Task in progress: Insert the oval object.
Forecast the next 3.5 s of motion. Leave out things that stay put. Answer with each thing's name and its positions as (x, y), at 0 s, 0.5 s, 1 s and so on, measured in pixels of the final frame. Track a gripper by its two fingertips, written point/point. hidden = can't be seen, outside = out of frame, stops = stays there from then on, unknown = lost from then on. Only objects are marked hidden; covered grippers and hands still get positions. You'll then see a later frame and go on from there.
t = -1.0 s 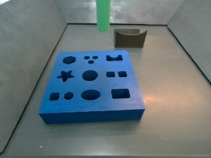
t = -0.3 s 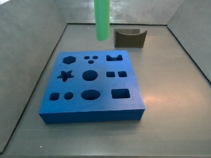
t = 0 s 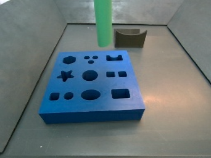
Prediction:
green oval peg: (104, 16) (106, 20) (101, 33) (93, 50) (92, 63) (89, 66) (86, 68) (84, 69)
gripper: outside outside (100, 21)/(93, 14) (88, 40)/(87, 30) (87, 54)/(89, 43) (83, 58)/(86, 47) (76, 61)/(80, 49) (78, 69)/(82, 57)

